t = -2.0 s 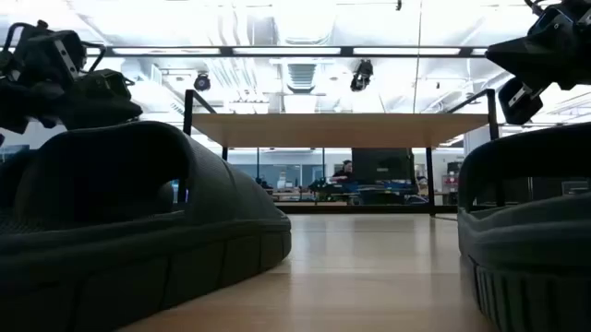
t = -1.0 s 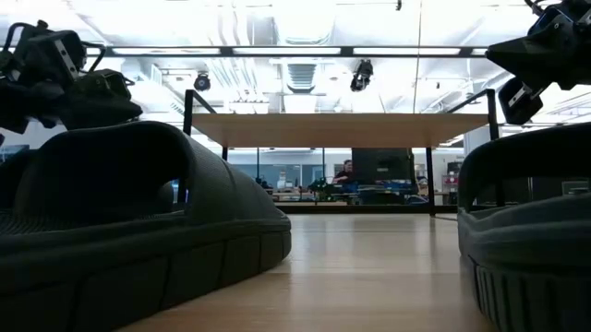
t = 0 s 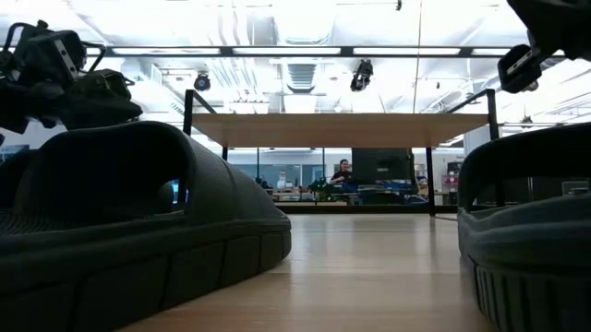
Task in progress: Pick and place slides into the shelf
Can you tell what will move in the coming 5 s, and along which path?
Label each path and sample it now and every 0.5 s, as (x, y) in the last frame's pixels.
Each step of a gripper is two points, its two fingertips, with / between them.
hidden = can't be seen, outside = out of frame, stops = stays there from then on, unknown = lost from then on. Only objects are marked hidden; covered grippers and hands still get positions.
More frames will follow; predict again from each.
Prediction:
robot's right gripper: outside (484, 4)/(483, 5) outside outside (577, 41)/(575, 48) outside outside outside outside outside outside

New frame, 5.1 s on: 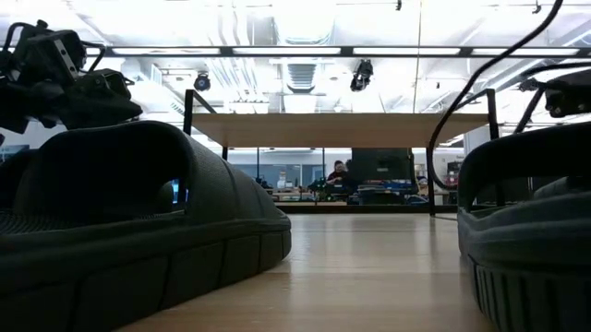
black slide sandal: (574, 201) (574, 201) (573, 201) (573, 201) (573, 201) (573, 201) (571, 201) (552, 188) (520, 168) (489, 147) (465, 159)
black slide sandal: (534, 231) (534, 231) (534, 231) (534, 231) (534, 231) (534, 231) (534, 231) (534, 231) (534, 231) (534, 231) (519, 232)
robot's right gripper: outside outside outside outside/(588, 153) (586, 180)/(578, 155) (572, 186)/(570, 173) (569, 191)/(569, 191) (564, 171)/(564, 171) (544, 60)/(544, 60) (441, 105)/(441, 105) (414, 154)/(414, 154)

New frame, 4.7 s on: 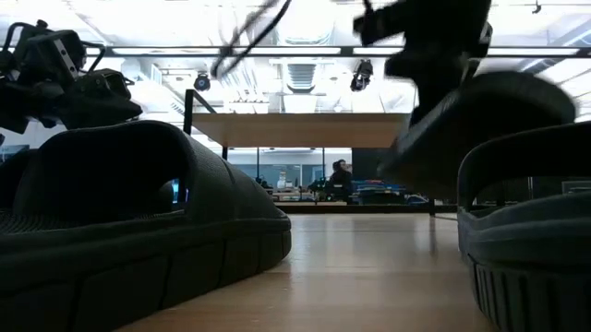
black slide sandal: (477, 139) (458, 173) (443, 200) (440, 200) (443, 201) (443, 201) (443, 201) (443, 201) (442, 201) (435, 202) (423, 204)
black slide sandal: (534, 231) (509, 233) (489, 234) stops
robot's right gripper: (431, 132)/(431, 132) (424, 162)/(424, 161) (436, 168)/(436, 167) (434, 179)/(434, 169) (449, 178)/(450, 163) (511, 139)/(524, 129) (551, 119)/(552, 119) (548, 189)/(548, 189) (553, 227)/(553, 227) (504, 226)/(504, 226) (476, 208)/(476, 208)

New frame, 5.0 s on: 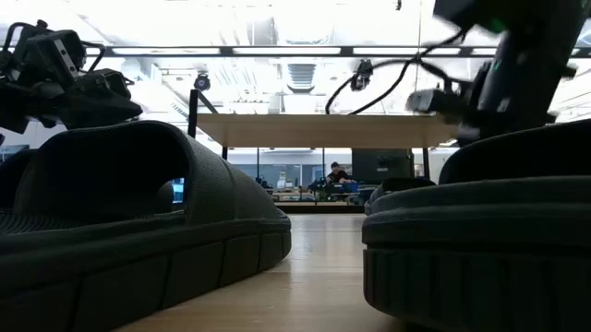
black slide sandal: (489, 234) (489, 234) (489, 234) (489, 234) (493, 194) (463, 114) (415, 87) (401, 148) (389, 201) stops
robot's right gripper: (476, 208)/(476, 208) (501, 46)/(503, 51) (561, 32)/(543, 54) (552, 69)/(533, 75) (506, 173)/(499, 152) (473, 176)/(472, 175) (358, 118)/(358, 117) (363, 181)/(362, 180) (373, 185)/(365, 165) (375, 141)/(362, 121) (454, 58)/(471, 89)

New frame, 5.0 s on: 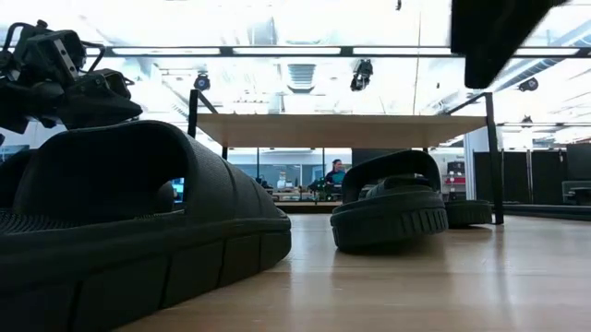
black slide sandal: (390, 203) (390, 203) (390, 203) (392, 202) (395, 202) (397, 203) (397, 203) (397, 203) (397, 203) (397, 203) (404, 205)
robot's right gripper: (454, 58)/(471, 89) (425, 161)/(429, 163) (347, 173)/(350, 175) (432, 207)/(435, 207) (488, 161)/(491, 161) (333, 158)/(337, 160) (321, 159)/(325, 161) (326, 170)/(329, 171) (480, 242)/(485, 243) (368, 212)/(372, 214) (299, 212)/(301, 213)

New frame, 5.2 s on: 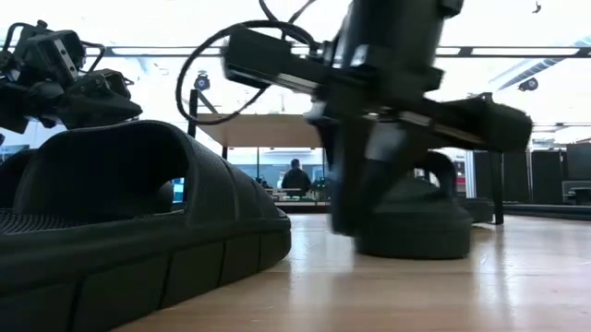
black slide sandal: (427, 204) (412, 203) stops
black slide sandal: (412, 207) (444, 204) (446, 206) (445, 205) (445, 205) (445, 205) (435, 201) (408, 195) (405, 205) stops
robot's right gripper: (351, 235)/(354, 235) (362, 177)/(364, 178) outside (461, 124)/(467, 117) (429, 150)/(426, 126) (426, 188)/(420, 163) (409, 182)/(408, 181) (359, 170)/(359, 169) (379, 195)/(373, 175) (431, 131)/(445, 129) (475, 155)/(477, 155)

